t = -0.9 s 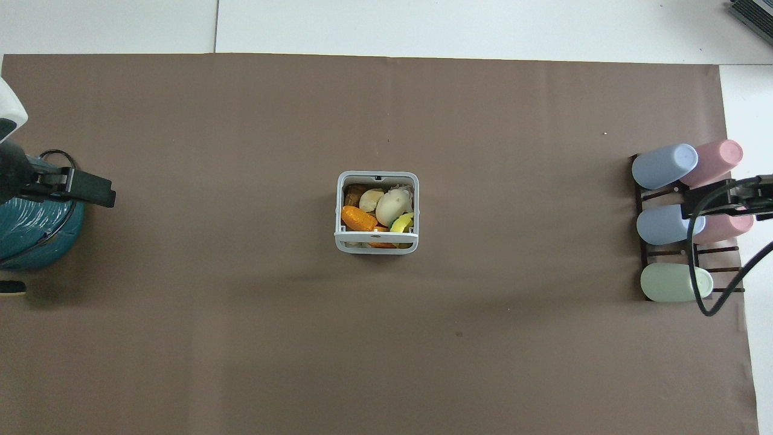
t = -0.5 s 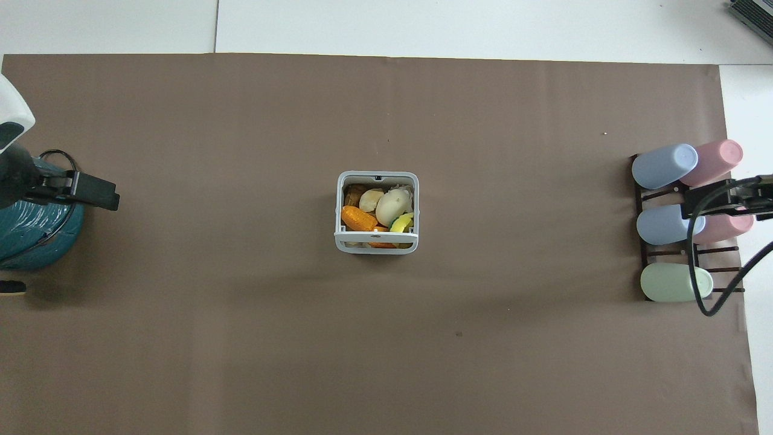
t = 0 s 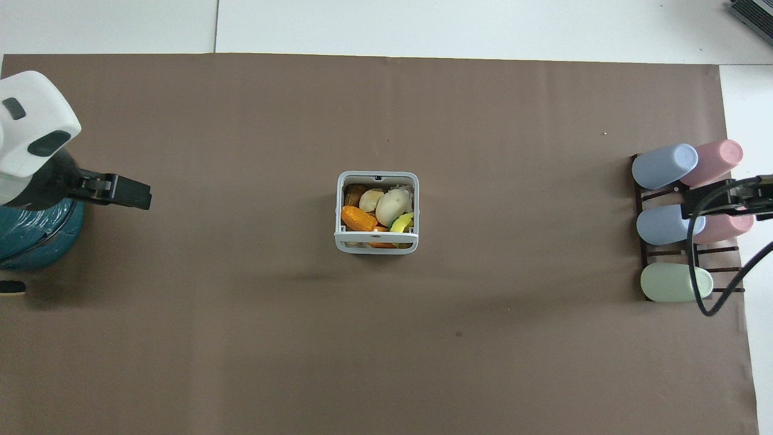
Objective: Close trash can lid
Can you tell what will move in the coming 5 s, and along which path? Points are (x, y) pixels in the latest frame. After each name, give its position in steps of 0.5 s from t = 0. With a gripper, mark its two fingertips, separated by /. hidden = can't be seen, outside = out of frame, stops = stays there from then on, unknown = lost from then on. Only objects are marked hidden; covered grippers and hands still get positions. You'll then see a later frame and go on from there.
white trash can lid: (377, 240) (377, 240) (377, 240) (377, 240) (377, 240) (377, 234) (377, 218) stops
robot's left gripper: (139, 198)/(74, 190) (243, 224)/(181, 212) (319, 252)/(273, 244) (351, 250)/(349, 250) (379, 241)/(378, 240) (385, 221)/(384, 220) (375, 192)/(374, 192) (378, 183)/(378, 182) (383, 175)/(382, 175) (378, 182)/(374, 182) (344, 200)/(331, 199)

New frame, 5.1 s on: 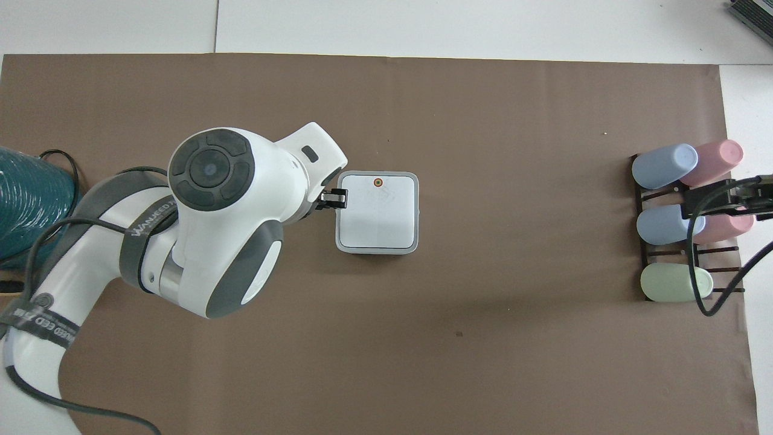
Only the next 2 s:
robot's left gripper: (330, 197)/(302, 195) (241, 187)/(186, 184) (139, 183)/(79, 181) (44, 179)/outside (44, 192)/outside

